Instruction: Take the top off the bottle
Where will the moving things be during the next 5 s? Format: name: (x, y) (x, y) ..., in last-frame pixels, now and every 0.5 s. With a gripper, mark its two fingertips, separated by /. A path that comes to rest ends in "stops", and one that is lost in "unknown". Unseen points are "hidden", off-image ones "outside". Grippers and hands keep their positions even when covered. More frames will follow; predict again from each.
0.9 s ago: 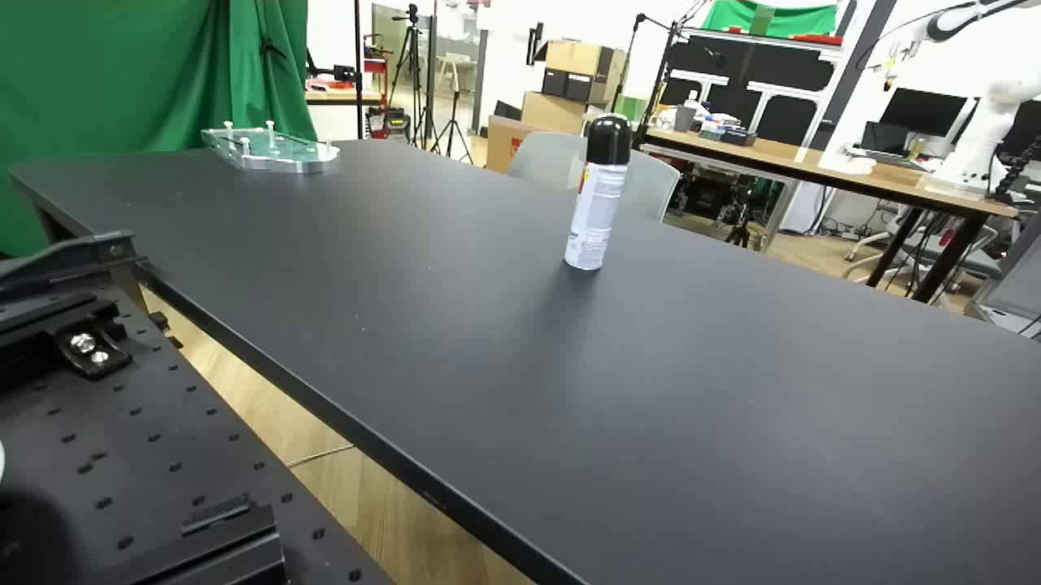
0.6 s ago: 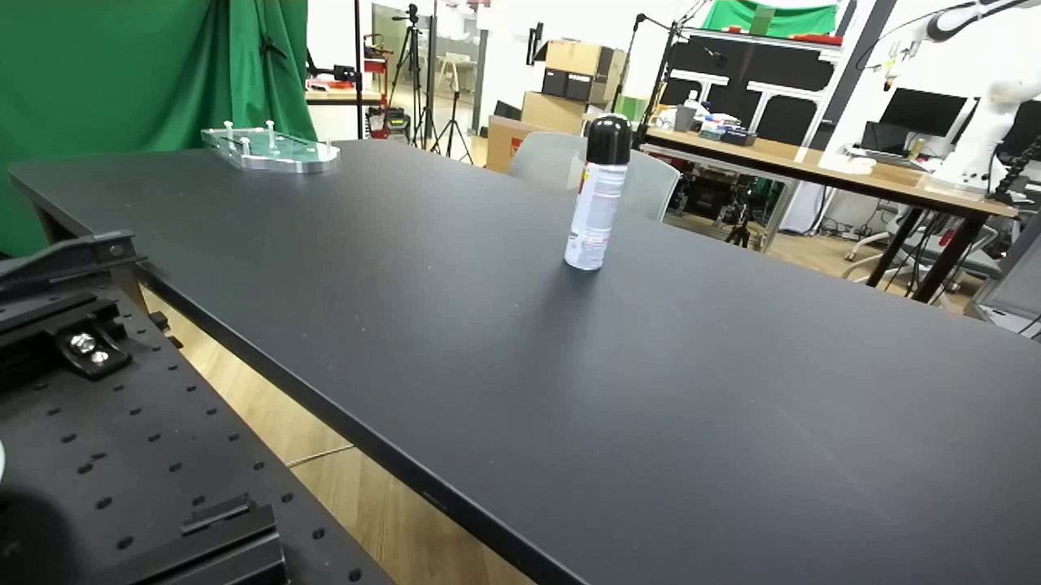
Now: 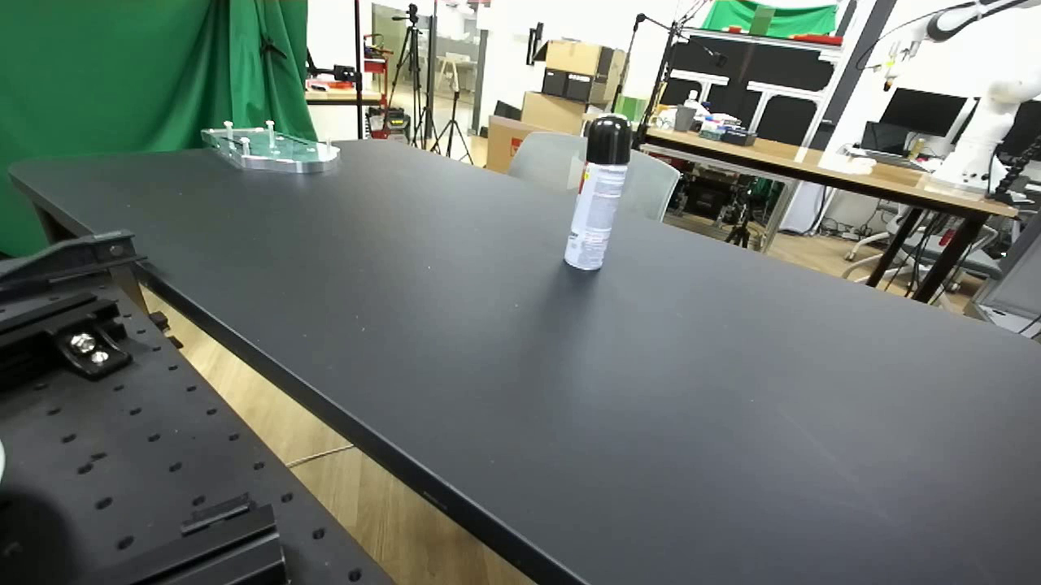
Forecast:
black spray can cap: (608, 141) (608, 141) (608, 141) (608, 141) (608, 141) (608, 141) (608, 141) (613, 140) (618, 120) (591, 101) (554, 125)
gripper: outside outside (690, 24)/(591, 13) (710, 40)/(611, 40) (662, 90)/(578, 93) (650, 112)/(575, 115) (640, 129)/(575, 132) (631, 132)/(590, 134) (642, 115)/(599, 117) (608, 92)/(563, 84) (577, 126)/(532, 118)

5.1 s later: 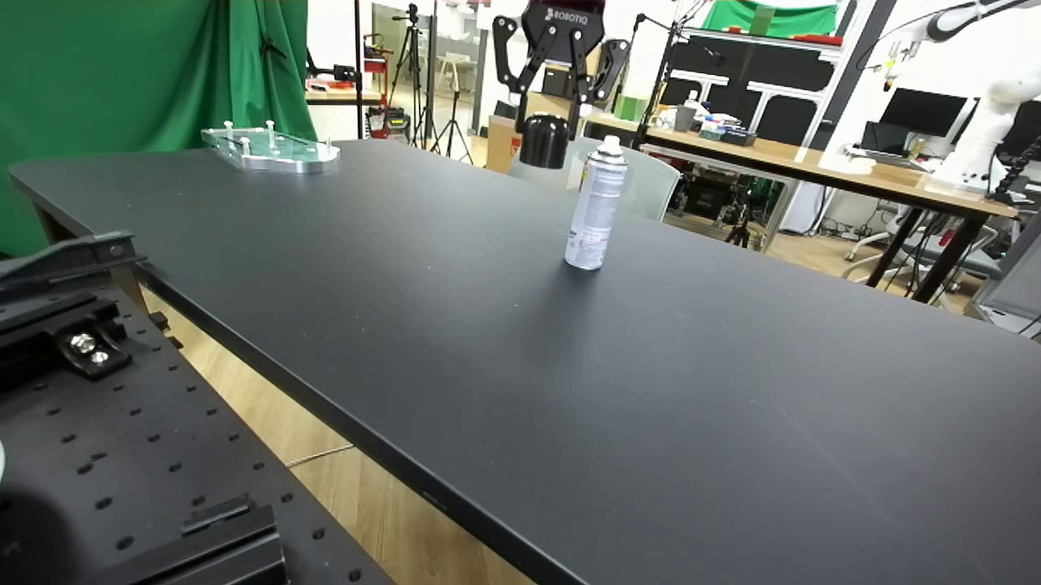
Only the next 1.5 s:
black spray can cap: (543, 141) (508, 192) (486, 228) (471, 241)
gripper: (566, 140)/(522, 133) (529, 187)/(487, 184) (513, 218)/(467, 215) (516, 219)/(445, 212)

